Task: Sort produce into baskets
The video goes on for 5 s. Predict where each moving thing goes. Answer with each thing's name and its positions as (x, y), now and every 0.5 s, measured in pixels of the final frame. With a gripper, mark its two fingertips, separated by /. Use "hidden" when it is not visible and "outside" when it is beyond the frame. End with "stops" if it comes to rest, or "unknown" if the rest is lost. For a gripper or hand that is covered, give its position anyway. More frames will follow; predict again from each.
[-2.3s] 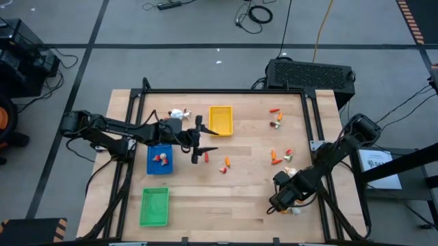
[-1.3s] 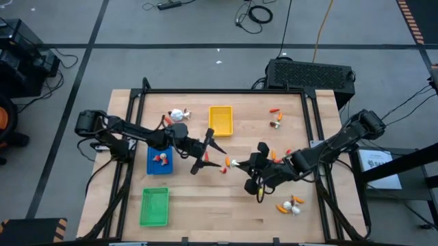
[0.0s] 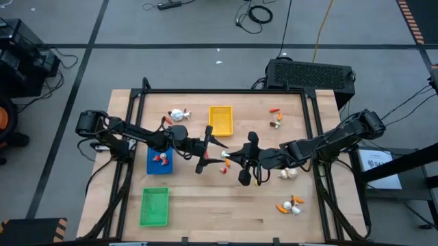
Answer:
red toy radish with white-green top: (226, 154) (225, 154) (225, 154) (225, 154) hidden hidden hidden hidden hidden (161, 153) (161, 153)
robot's left gripper: (228, 149)/(225, 162) (228, 150)/(225, 163) (228, 151)/(226, 160) (227, 151)/(225, 158) (188, 145)/(188, 152) (162, 146)/(164, 151) (158, 146)/(160, 151) (157, 145)/(160, 153) (175, 138)/(178, 148) (201, 132)/(203, 143) (203, 133)/(204, 144)
robot's right gripper: (227, 155)/(227, 155) (228, 154)/(228, 154) (227, 153)/(227, 153) (227, 157)/(228, 150) (231, 160)/(233, 149) (231, 160)/(233, 149) (233, 160)/(235, 149) (233, 160)/(235, 149) (238, 146)/(241, 136) (263, 129)/(270, 122) (270, 121)/(278, 117)

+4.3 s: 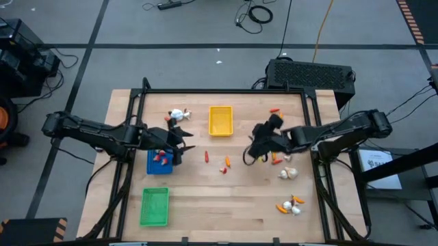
robot's left gripper: (195, 136)/(196, 146) (203, 131)/(204, 143) (202, 135)/(203, 146) (202, 137)/(203, 148) stops
robot's right gripper: (250, 135)/(256, 126) (268, 121)/(276, 117) (274, 124)/(281, 120) (277, 127)/(283, 122) (278, 128)/(281, 125) (281, 126)/(282, 125) (279, 122)/(281, 120) (277, 123)/(283, 118) (277, 127)/(284, 122) (279, 125)/(282, 122) (269, 125)/(269, 125)

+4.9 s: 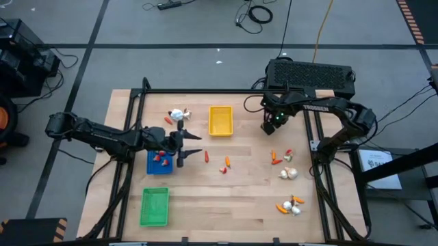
red toy radish with white-green top: hidden hidden hidden (211, 153) (210, 154) (210, 154) (210, 154) (203, 156) (195, 160) hidden hidden
robot's left gripper: (202, 139)/(202, 150) (199, 136)/(199, 147) (201, 145)/(200, 157) (209, 152)/(208, 163) (213, 151)/(212, 162) (213, 151)/(212, 162) (213, 152)/(212, 160) (212, 153)/(212, 159) (195, 158)/(195, 164) (160, 152)/(162, 157) (159, 154)/(162, 160)
robot's right gripper: (275, 125)/(275, 125) (231, 141)/(231, 140) (217, 149)/(217, 148) (211, 154)/(211, 153) (211, 154)/(211, 153) (211, 154)/(211, 153) (211, 153)/(211, 152) (212, 154)/(213, 149) (219, 164)/(219, 155) stops

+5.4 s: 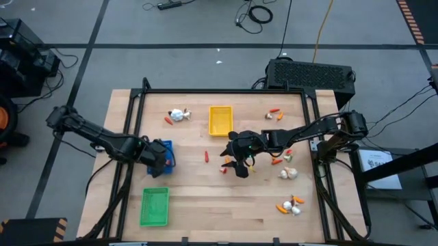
robot's left gripper: (158, 154)/(162, 162) (172, 123)/(175, 131) (183, 101)/(187, 108) (186, 106)/(189, 113) (186, 106)/(189, 113) (186, 109)/(188, 116) (184, 111)/(186, 118) (184, 112)/(185, 117) (185, 110)/(186, 114) (181, 119)/(182, 122) (168, 145)/(169, 148)

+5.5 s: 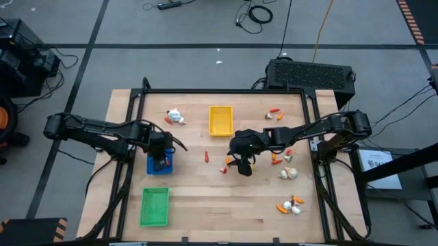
robot's left gripper: (164, 156)/(165, 159) (164, 154)/(166, 161) (181, 149)/(181, 157) (210, 149)/(208, 158) (228, 154)/(224, 163) (231, 156)/(228, 165) (231, 156)/(227, 165) (231, 156)/(227, 165) (230, 156)/(227, 165) (231, 156)/(227, 165) (235, 163)/(231, 172)
robot's right gripper: (228, 164)/(227, 155) (229, 163)/(230, 155) (241, 168)/(242, 160) (275, 164)/(281, 157) (289, 180)/(296, 174) (289, 164)/(297, 159) (286, 160)/(293, 155) (286, 160)/(292, 156) (285, 159)/(288, 157) (268, 161)/(271, 159) (243, 167)/(244, 164)

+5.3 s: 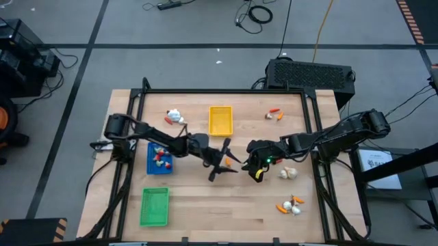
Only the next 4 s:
robot's left gripper: (242, 164)/(238, 173) (245, 163)/(241, 171) (244, 164)/(240, 173) (243, 166)/(241, 170) (243, 167)/(242, 169) (234, 163)/(234, 165) (179, 155)/(179, 156) (161, 152)/(161, 153) (158, 151)/(159, 155)
robot's right gripper: (242, 168)/(243, 165) (243, 171)/(244, 169) (243, 170)/(244, 167) (243, 170)/(244, 167) (243, 170)/(244, 166) (246, 171)/(248, 162) (244, 167)/(246, 157) (241, 168)/(242, 157) (240, 163)/(242, 152)

